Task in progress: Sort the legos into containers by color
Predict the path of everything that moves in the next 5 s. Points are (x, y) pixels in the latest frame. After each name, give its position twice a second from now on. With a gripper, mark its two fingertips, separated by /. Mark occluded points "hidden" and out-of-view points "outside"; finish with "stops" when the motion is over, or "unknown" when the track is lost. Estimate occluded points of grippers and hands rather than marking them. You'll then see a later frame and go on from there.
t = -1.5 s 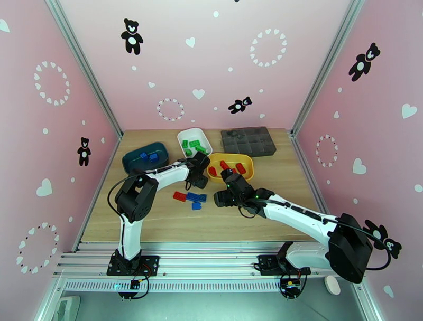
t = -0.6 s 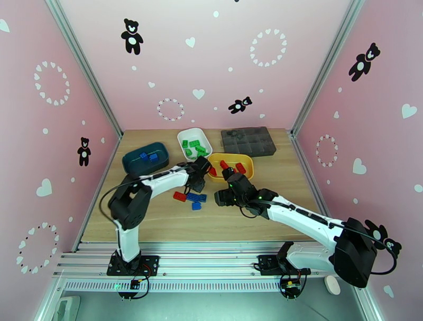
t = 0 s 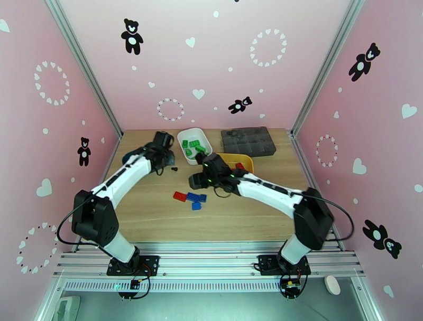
left gripper: (164, 162)/(170, 163) (154, 164)/(161, 166) (143, 166)/(153, 169) (157, 175)/(167, 178) (176, 186)/(186, 189) (196, 197)/(206, 201) (200, 200)/(206, 203) (199, 196)/(205, 199) (169, 180)/(175, 182) (137, 164)/(143, 164) (139, 163)/(148, 160)
right gripper: (191, 179)/(193, 186) (193, 183)/(195, 190) (194, 186)/(197, 193) (203, 191)/(206, 198) (215, 197)/(217, 204) (226, 202)/(228, 210) (227, 203)/(230, 211) (222, 200)/(224, 208) (197, 189)/(200, 197) (175, 180)/(179, 187) (183, 185)/(186, 192)

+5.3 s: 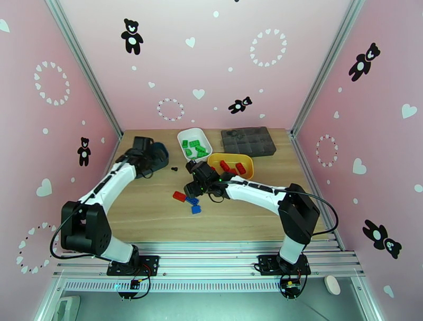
long blue lego brick: (192, 199) (192, 199) hidden (193, 199) hidden hidden hidden (144, 163) stops
left gripper: (150, 162)/(160, 159) (183, 192)/(188, 195) (193, 200)/(197, 205) (192, 198)/(199, 199) (192, 197)/(199, 197) (170, 179)/(176, 179) (147, 166)/(154, 164) (146, 170)/(153, 167) (165, 188)/(174, 186) (185, 205)/(195, 206) (194, 211)/(203, 212)
right gripper: (186, 188)/(190, 195) (206, 199)/(210, 207) (217, 199)/(220, 207) (220, 200)/(224, 208) (219, 201)/(222, 209) (196, 195)/(199, 203) (180, 193)/(184, 200) (184, 194)/(188, 202) (202, 198)/(205, 205) (219, 201)/(222, 209) (226, 203)/(229, 211)

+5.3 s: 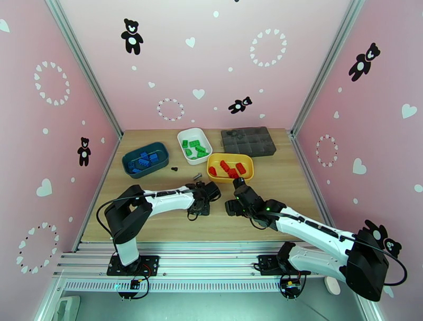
left gripper: (196, 209)/(203, 210) (186, 198)/(193, 198) (144, 167)/(151, 166) (146, 173)/(152, 175) (148, 179)/(154, 183) (149, 184)/(155, 190) (150, 186)/(155, 192) (159, 183)/(164, 189) (178, 178)/(183, 184) (198, 172)/(202, 178) (203, 167)/(207, 174)
right gripper: (227, 204)/(229, 212) (215, 202)/(218, 210) (176, 192)/(180, 199) (176, 194)/(182, 201) (176, 196)/(183, 203) (175, 196)/(181, 202) (174, 192)/(179, 197) (183, 187)/(187, 192) (202, 181)/(206, 185) (222, 174)/(225, 179) (224, 166)/(229, 172)

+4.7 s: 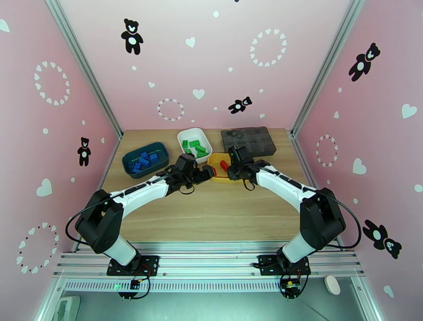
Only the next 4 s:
left gripper: (206, 170)/(210, 176) (196, 164)/(200, 172) (166, 156)/(173, 162) (135, 161)/(153, 151) (113, 188)/(141, 180) (116, 186)/(142, 174) (126, 178)/(152, 171) stops
right gripper: (229, 172)/(233, 176) (223, 164)/(228, 170) (231, 162)/(238, 168) (260, 161)/(279, 164) (275, 175)/(306, 184) (267, 174)/(297, 182) (257, 178)/(284, 178) stops

